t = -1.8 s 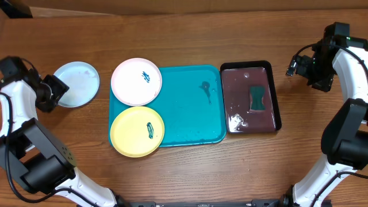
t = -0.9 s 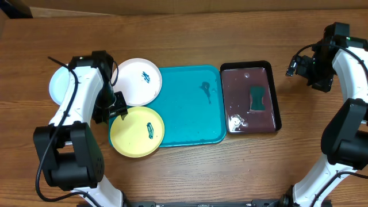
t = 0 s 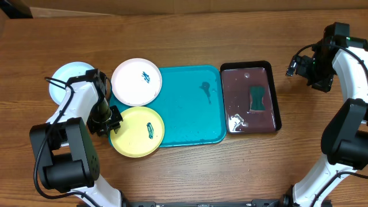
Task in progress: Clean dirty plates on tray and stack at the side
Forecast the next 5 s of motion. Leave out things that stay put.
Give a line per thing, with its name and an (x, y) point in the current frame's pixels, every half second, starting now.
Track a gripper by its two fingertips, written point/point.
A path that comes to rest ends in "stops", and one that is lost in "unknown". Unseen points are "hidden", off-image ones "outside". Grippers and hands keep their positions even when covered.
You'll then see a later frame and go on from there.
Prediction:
yellow plate: (137, 132) (151, 126) (169, 119) (187, 108) (185, 102) (180, 102) (176, 101) (176, 102) stops
pale pink plate: (136, 82) (135, 72) (134, 61) stops
robot's left gripper: (108, 137)/(115, 134) (118, 137)/(118, 137) (146, 126)/(146, 126) (159, 115)/(167, 112) (158, 109)/(158, 109) (152, 109)/(152, 108) (152, 111)/(152, 111) stops
robot's right gripper: (286, 75)/(311, 87) (286, 75)/(311, 87) (286, 75)/(311, 87) (286, 75)/(311, 87) (286, 75)/(311, 86) (274, 78)/(288, 86) (252, 97)/(267, 99) (252, 109)/(259, 109) (248, 115)/(264, 116) (248, 102)/(262, 102) (241, 101)/(257, 103)

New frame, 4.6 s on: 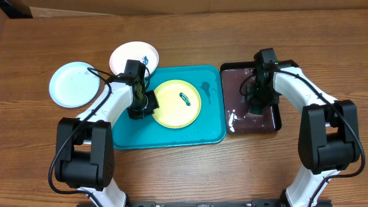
green sponge: (256, 103) (256, 103) (255, 102) (256, 102) (256, 102) (256, 102) (255, 103) (254, 103) (255, 99) (255, 94) (253, 94)
robot's right gripper: (253, 104)/(256, 104) (242, 101)/(258, 102) (242, 97)/(259, 99) (250, 95)/(251, 95) (244, 97)/(260, 98) (248, 103)/(257, 103) (252, 104)/(254, 104) (253, 106)/(253, 106) (254, 95)/(254, 95) (253, 95)/(254, 95) (250, 95)/(251, 95)

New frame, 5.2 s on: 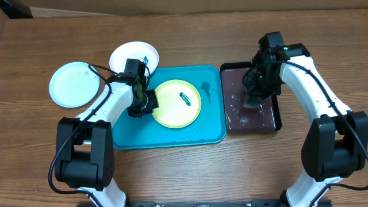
green sponge: (252, 94) (235, 70) (197, 84) (194, 94) (191, 102) (188, 101) (177, 107) (192, 105) (215, 101) (238, 96) (242, 95)
robot's right gripper: (251, 95)/(252, 95) (233, 71)/(233, 71) (193, 88)/(193, 88) (195, 93)/(195, 93) (194, 96)/(194, 96) (188, 99)/(188, 99) (175, 108)/(175, 108) (189, 96)/(189, 96) (239, 93)/(239, 93) (237, 94)/(257, 93) (256, 77)/(280, 83)

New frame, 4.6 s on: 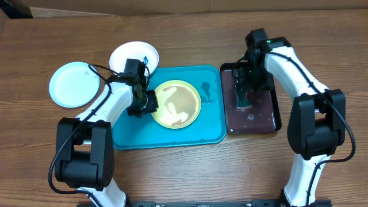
yellow plate: (175, 104) (176, 105) (178, 93) (188, 76) (224, 74) (254, 76) (266, 75) (266, 70) (266, 70) (257, 76) (202, 67)
robot's left gripper: (147, 111)/(154, 109) (149, 114)/(153, 112) (152, 100)/(152, 99) (162, 76)/(162, 76) (199, 63)/(199, 63) (232, 70)/(232, 70) (250, 69)/(250, 69) (252, 63)/(252, 63) (250, 59)/(250, 59) (243, 79)/(243, 80) (186, 64)/(186, 64)
robot's right gripper: (239, 89)/(259, 89) (266, 75)/(290, 84) (296, 71)/(319, 85) stops

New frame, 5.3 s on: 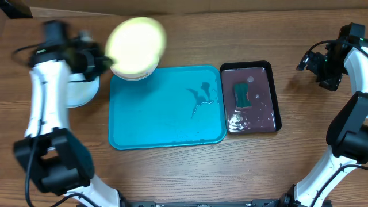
yellow plate: (136, 46) (64, 71) (63, 74) (62, 76) (70, 82) (74, 84) stops
robot's left gripper: (113, 63)/(113, 63) (47, 91)/(47, 91) (50, 102)/(50, 102) (47, 98)/(47, 98) (53, 104)/(63, 87) (80, 55)/(94, 45) (100, 62)/(111, 56) (105, 62)/(111, 58) (108, 61)/(114, 58) (109, 64)/(114, 62) (114, 67)/(114, 67)

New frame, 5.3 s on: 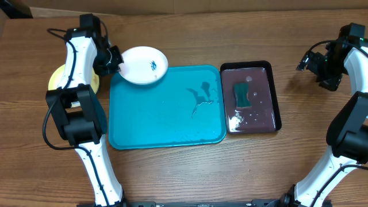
pale pink plate: (143, 66) (174, 86) (175, 89) (177, 92) (178, 93) (178, 93) (183, 106) stops
robot's left gripper: (120, 70)/(121, 70) (149, 82)/(149, 82) (143, 94)/(158, 92) (146, 86)/(155, 86) (153, 77)/(158, 78) (156, 86)/(159, 86) (158, 106)/(166, 105) (157, 98)/(164, 97) (149, 85)/(158, 84) (156, 98)/(165, 98) (155, 102)/(160, 102)

